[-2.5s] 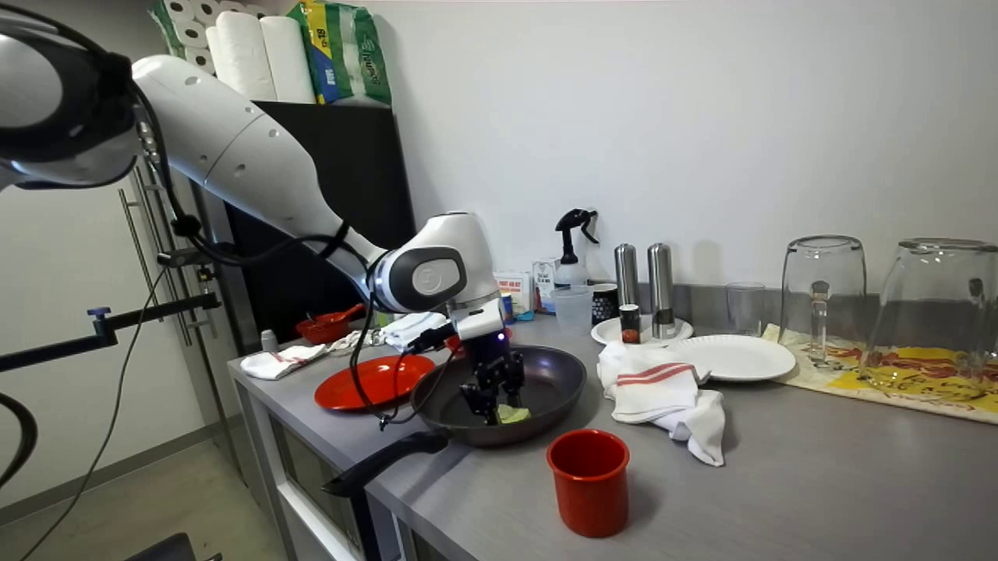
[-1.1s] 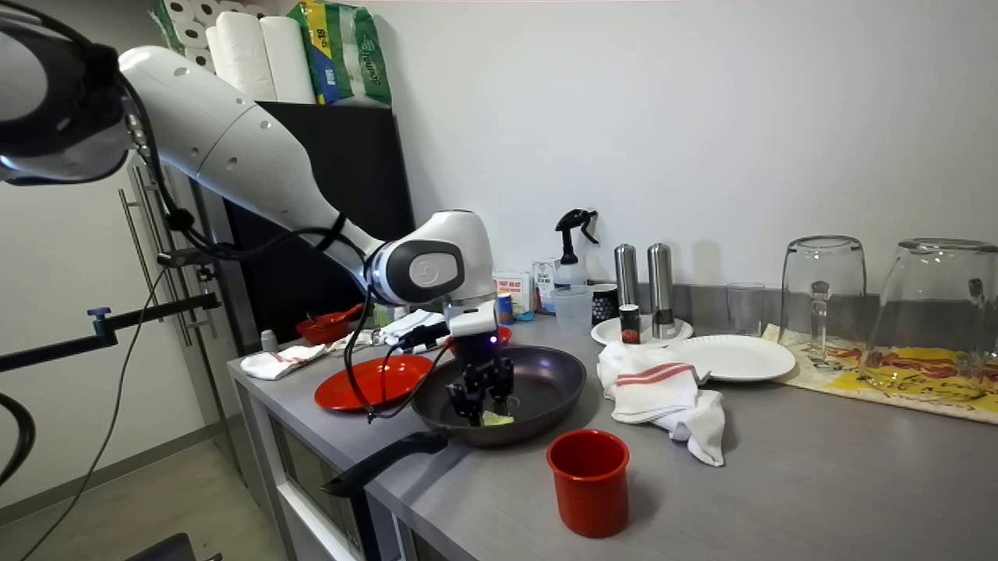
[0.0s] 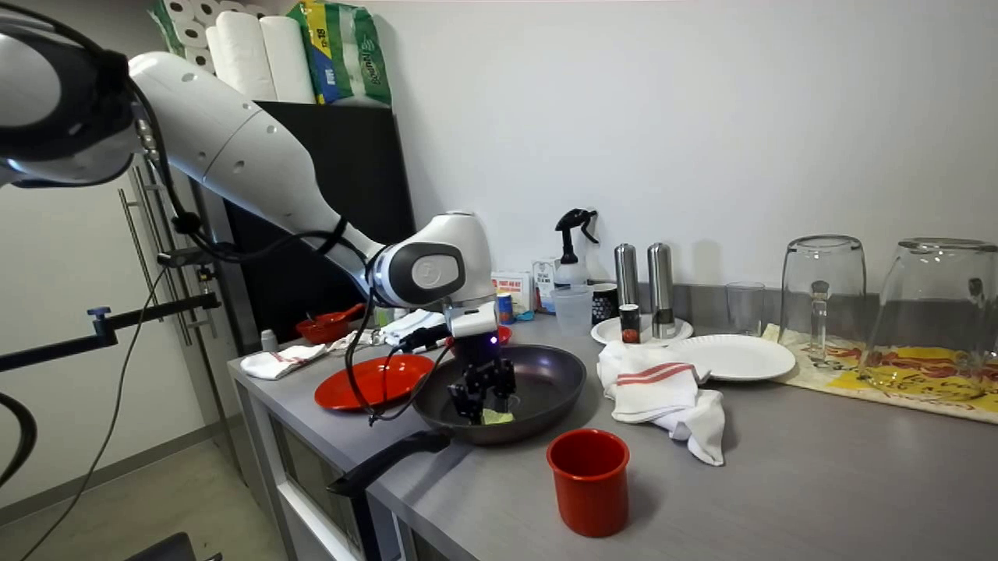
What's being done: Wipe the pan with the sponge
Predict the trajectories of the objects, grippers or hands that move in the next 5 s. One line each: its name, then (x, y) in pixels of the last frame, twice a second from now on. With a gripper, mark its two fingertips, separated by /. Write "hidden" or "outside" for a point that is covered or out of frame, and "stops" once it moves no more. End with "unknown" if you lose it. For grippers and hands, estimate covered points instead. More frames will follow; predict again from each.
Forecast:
yellow-green sponge: (494, 416) (500, 402) (505, 388) (509, 382) (513, 386) (517, 397) (513, 403) (511, 407) (516, 401) (526, 393) (535, 388)
gripper: (483, 438)/(502, 426) (494, 417)/(508, 405) (497, 399)/(509, 388) (502, 394)/(512, 383) (506, 399)/(517, 387) (508, 410)/(522, 398) (501, 422)/(517, 411) (499, 421)/(515, 409) (504, 415)/(520, 403) (515, 405)/(530, 393) (527, 399)/(542, 387)

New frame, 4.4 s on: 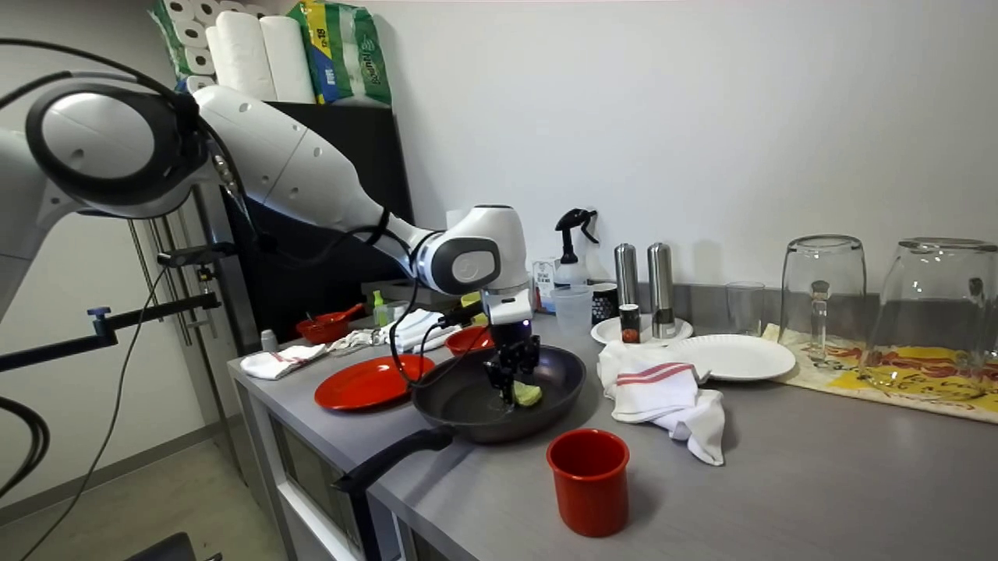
yellow-green sponge: (524, 394) (533, 389) (537, 382) (527, 375) (525, 374) (538, 381) (552, 387) (557, 389) (543, 382) (524, 373) (529, 376)
gripper: (512, 407)/(528, 395) (525, 400)/(540, 388) (530, 397)/(544, 385) (515, 390)/(528, 378) (513, 388)/(525, 376) (530, 396)/(544, 383) (543, 402)/(558, 390) (549, 406)/(565, 393) (534, 398)/(549, 385) (510, 387)/(522, 375) (518, 390)/(531, 378)

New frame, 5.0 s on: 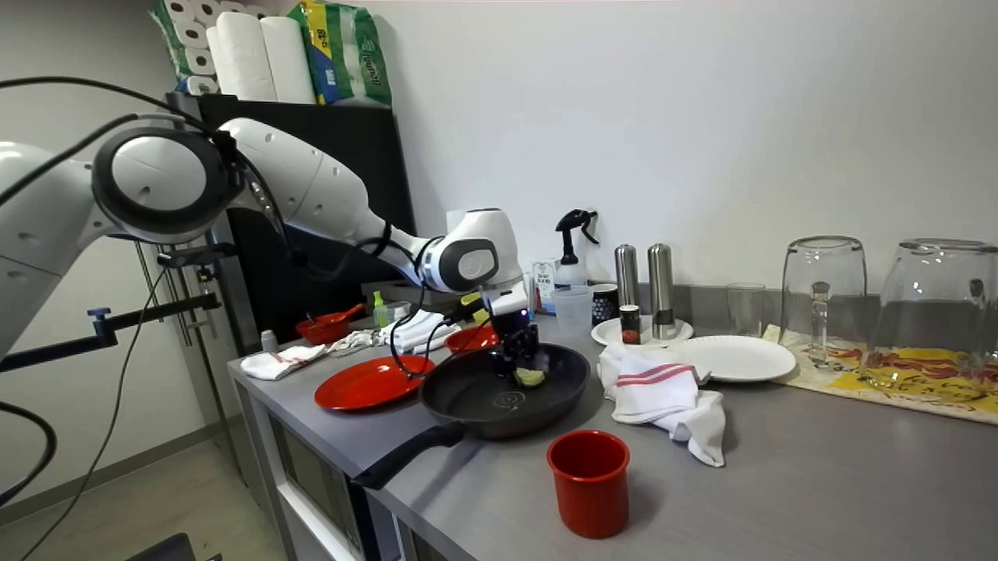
yellow-green sponge: (529, 376) (549, 386) (541, 392) (526, 397) (510, 403) (515, 395) (523, 385) (518, 391) (508, 400) (500, 403) (506, 386)
gripper: (518, 390)/(531, 378) (541, 401)/(555, 389) (534, 406)/(549, 393) (501, 420)/(519, 408) (496, 422)/(514, 409) (509, 406)/(523, 394) (517, 398)/(530, 385) (513, 403)/(526, 389) (494, 420)/(509, 405) (491, 421)/(504, 407) (500, 400)/(510, 385)

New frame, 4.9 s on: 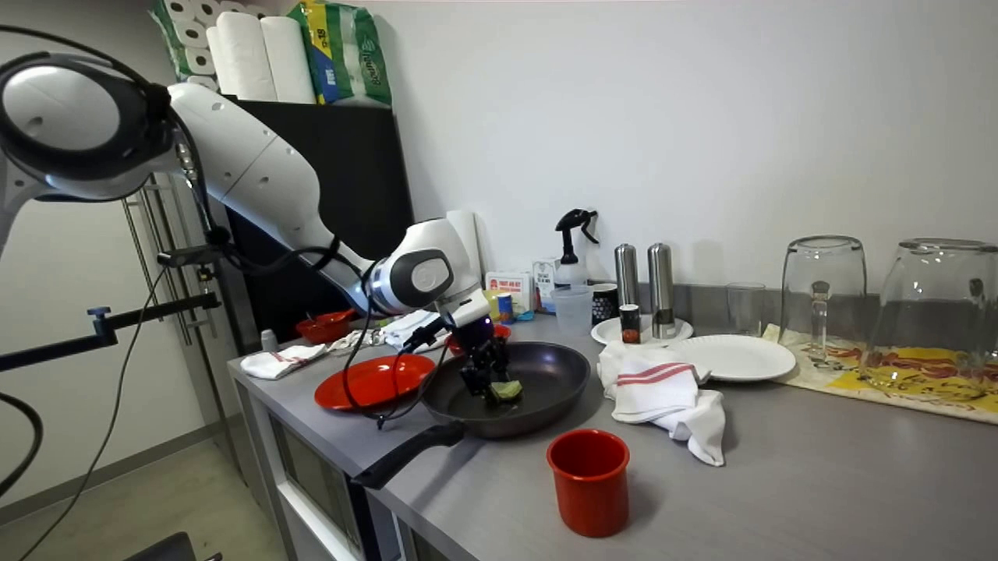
yellow-green sponge: (504, 390) (514, 376) (521, 384) (527, 393) (528, 404) (527, 401) (520, 383) (518, 376) (519, 384) (515, 397) (500, 400)
gripper: (497, 405)/(508, 391) (511, 392)/(518, 378) (517, 393)/(525, 379) (522, 412)/(533, 396) (525, 429)/(539, 413) (521, 421)/(534, 406) (514, 397)/(524, 383) (515, 389)/(522, 375) (518, 397)/(527, 383) (509, 415)/(521, 400) (500, 425)/(514, 409)

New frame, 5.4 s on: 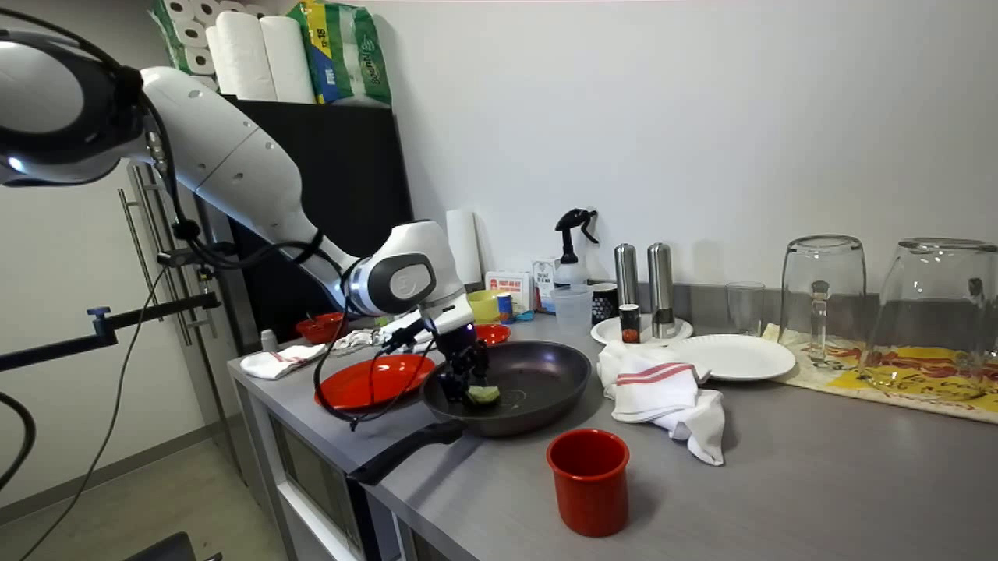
yellow-green sponge: (480, 394) (486, 394) (491, 394) (514, 397) (531, 399) (525, 397) (508, 394) (491, 391) (503, 391) (532, 396) (550, 399)
gripper: (474, 411)/(486, 396) (452, 397)/(462, 382) (476, 409)/(487, 393) (504, 414)/(515, 398) (533, 421)/(545, 404) (513, 411)/(526, 395) (493, 406)/(507, 392) (469, 404)/(484, 391) (490, 408)/(505, 394) (522, 412)/(536, 399) (549, 417)/(563, 403)

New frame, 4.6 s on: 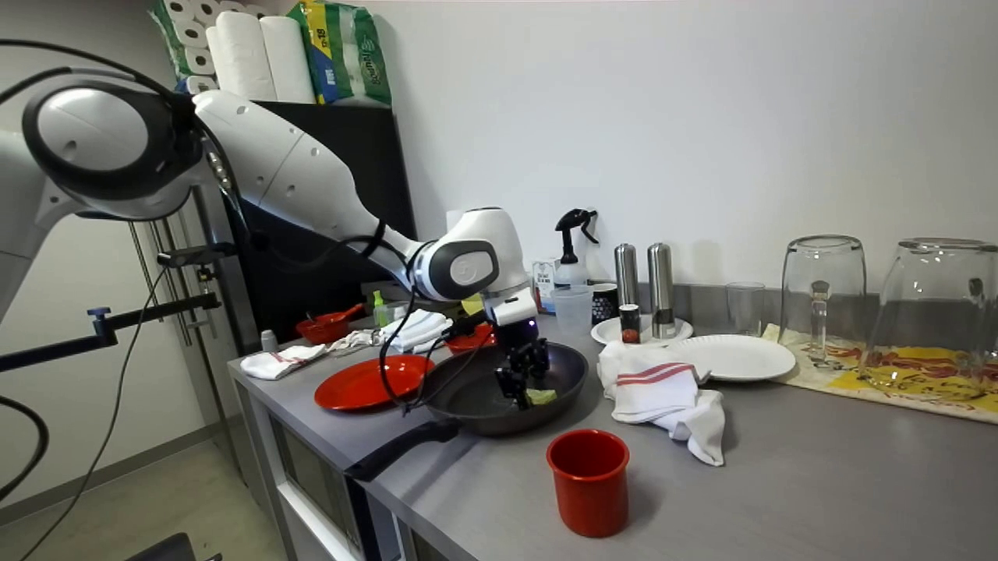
yellow-green sponge: (538, 397) (553, 399) (541, 397) (518, 392) (490, 387) (480, 386) (502, 388) (528, 392) stops
gripper: (529, 413)/(543, 400) (550, 417)/(564, 403) (539, 413)/(553, 399) (507, 403)/(520, 389) (472, 399)/(484, 385) (463, 402)/(476, 388) (489, 407)/(501, 393) (520, 414)/(532, 400) (531, 422)/(545, 409) (532, 424)/(545, 411) (526, 413)/(539, 401)

